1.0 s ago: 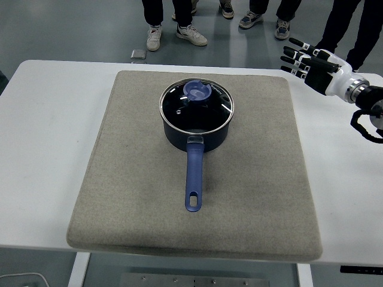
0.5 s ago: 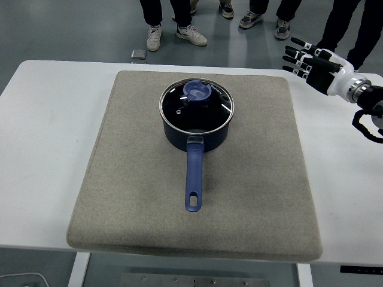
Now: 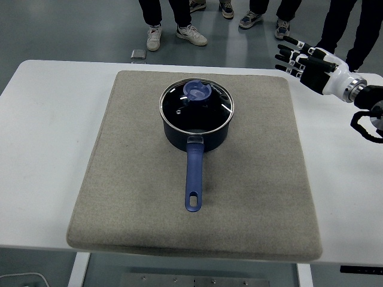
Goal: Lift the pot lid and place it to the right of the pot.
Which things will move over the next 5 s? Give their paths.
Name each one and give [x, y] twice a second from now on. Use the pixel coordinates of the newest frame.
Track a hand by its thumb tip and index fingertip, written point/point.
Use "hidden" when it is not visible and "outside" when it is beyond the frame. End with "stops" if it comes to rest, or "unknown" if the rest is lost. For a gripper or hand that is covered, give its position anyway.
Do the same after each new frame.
white and black robot hand: [299, 60]/[284, 38] [286, 56]/[269, 26] [240, 56]/[235, 21] [215, 74]/[195, 35] [205, 89]/[173, 55] [214, 103]/[178, 79] [216, 107]/[180, 84] [213, 106]/[178, 85] [212, 105]/[183, 86] stops

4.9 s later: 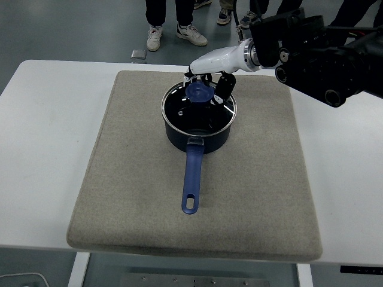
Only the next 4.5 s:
glass pot lid with blue knob: [199, 106] [200, 104] [206, 93] [250, 82] [270, 92] [271, 106] [267, 115] [265, 119] stops
white and black robot hand: [212, 103]/[184, 87] [213, 99]/[186, 84] [221, 88]/[193, 74] [261, 78]/[239, 62] [280, 89]/[262, 72] [280, 105]/[263, 88] [275, 113]/[259, 97] [264, 105]/[245, 77] [250, 81]/[238, 47] [256, 62]/[245, 31]

